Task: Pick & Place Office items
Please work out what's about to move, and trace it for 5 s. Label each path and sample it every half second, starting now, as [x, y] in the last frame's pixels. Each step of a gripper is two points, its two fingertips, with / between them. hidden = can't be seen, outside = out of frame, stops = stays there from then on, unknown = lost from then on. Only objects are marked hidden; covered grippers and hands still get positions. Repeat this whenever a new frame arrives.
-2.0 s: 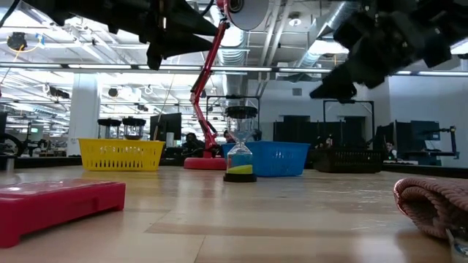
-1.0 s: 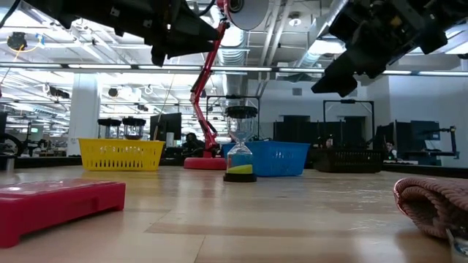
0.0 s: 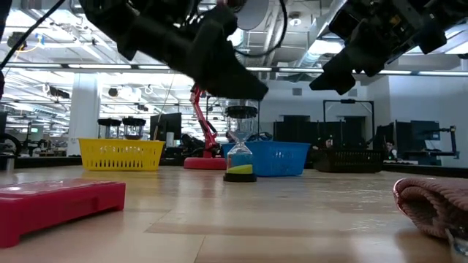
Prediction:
hourglass with black caps: [241, 145] [241, 145] [241, 145] [241, 145] [238, 130] [220, 99] [178, 92] [157, 117] [153, 137] [155, 142] [155, 143]
robot's left gripper: [264, 96]/[268, 90] [255, 115]/[261, 105] [249, 124]/[253, 116] [249, 124]/[252, 117] [248, 124]/[252, 116] [227, 85]/[232, 76] [179, 65]/[187, 62] [154, 107]/[166, 106] [154, 123]/[166, 120] stops

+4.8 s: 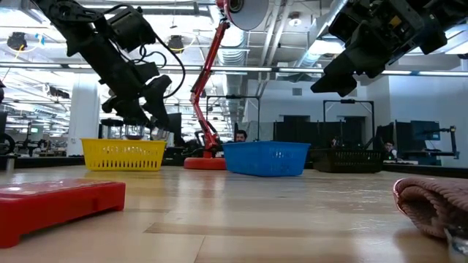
robot's left gripper: [153, 126]/[168, 123] [154, 122]/[169, 118] [159, 100]/[173, 92] [170, 86]/[181, 73] [171, 75]/[178, 58] [171, 72]/[177, 54] [172, 71]/[178, 52] [202, 57]/[204, 34] [236, 2]/outside [209, 11]/outside [190, 1]/outside
robot's right gripper: [325, 74]/[313, 90] [325, 74]/[313, 90] [325, 74]/[313, 90] [325, 74]/[313, 89] [325, 74]/[313, 89] [324, 73]/[312, 89] [324, 73]/[312, 89] [321, 79]/[310, 94] [309, 106]/[299, 118] [325, 46]/[297, 66] [319, 43]/[292, 61]

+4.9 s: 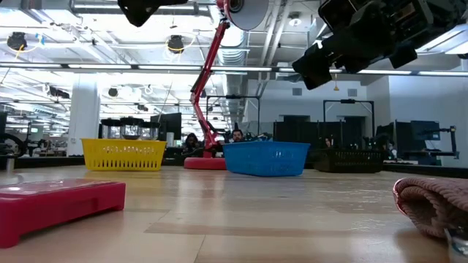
black cable: hidden hidden hidden hidden hidden hidden hidden [174, 96] [236, 91] hidden hidden
robot's left gripper: outside [159, 47]/[153, 1] [96, 78]/[81, 13] [45, 61]/outside outside outside outside [122, 108]/[120, 102] [247, 61]/[250, 60] [259, 137]/[262, 137] [262, 131]/[269, 130]
robot's right gripper: [321, 47]/[295, 67] [308, 13]/[282, 24] [308, 18]/[282, 26] [307, 30]/[280, 37] [308, 34]/[281, 41] [309, 35]/[282, 42] [309, 35]/[282, 42] [309, 34]/[282, 43] [311, 38]/[284, 51] [314, 47]/[287, 59] [314, 47]/[287, 60]

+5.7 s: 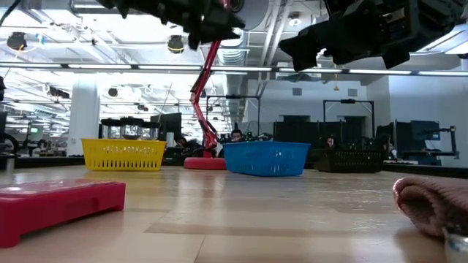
red plastic box: [53, 207] [53, 207] [53, 207] [53, 207] [53, 207] [53, 207] [53, 207] [53, 207] [53, 207] [75, 215] [102, 223]
robot's left gripper: [240, 38]/[244, 29] [230, 28]/[233, 19] [233, 13]/[234, 0] outside outside outside outside [27, 69]/[49, 5] [9, 152]/[69, 90] [15, 218]/[90, 154] [153, 187]/[188, 145]
robot's right gripper: [309, 33]/[282, 46] [311, 33]/[283, 47] [311, 35]/[284, 50] [291, 21]/[271, 27] [286, 18]/[268, 25] [286, 19]/[268, 27] [286, 21]/[268, 29] [287, 24]/[268, 31] [287, 27]/[269, 32] stops

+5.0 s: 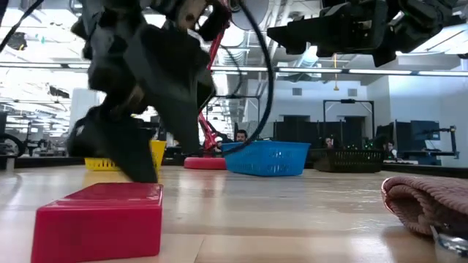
red plastic box: [102, 223] [102, 223] [105, 224] [117, 226] [134, 222] [152, 218] [214, 160] [256, 66] [231, 82] [229, 82] [227, 78]
robot's left gripper: [150, 194]/[187, 154] [207, 45]/outside [166, 148]/[48, 144] [179, 144]/[40, 158] [207, 189]/[98, 212] [190, 211]/[108, 227] [229, 190]/[191, 200] [254, 57]/[256, 48] [223, 97]/[226, 87] [224, 92]/[225, 80] [225, 91]/[226, 79]
robot's right gripper: [287, 28]/[269, 33] [287, 27]/[269, 33] [287, 25]/[269, 35] [288, 26]/[269, 40] [288, 27]/[270, 41] [289, 30]/[270, 43] [285, 67]/[273, 69] [299, 109]/[292, 100] [262, 99]/[255, 79] [235, 101]/[231, 78] [232, 92]/[228, 71]

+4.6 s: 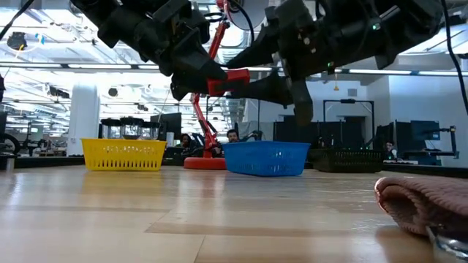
red plastic box: [228, 82] [227, 76] [225, 71] [224, 67] [224, 65] [226, 67] [242, 90] [289, 117] [342, 119] [358, 136] [360, 153]
robot's left gripper: [224, 92]/[225, 80] [226, 89]/[226, 77] [225, 84]/[224, 71] [225, 81]/[222, 66] [226, 79]/[224, 64] [228, 80]/[225, 61] stops
robot's right gripper: [233, 94]/[229, 70] [232, 91]/[229, 73] [228, 82]/[226, 73] [226, 72]/[224, 64] [225, 68]/[224, 61] [225, 69]/[224, 63] [234, 96]/[231, 90] [282, 118]/[280, 114] [339, 121]/[341, 119] [355, 140]/[359, 140] [349, 147]/[356, 148]

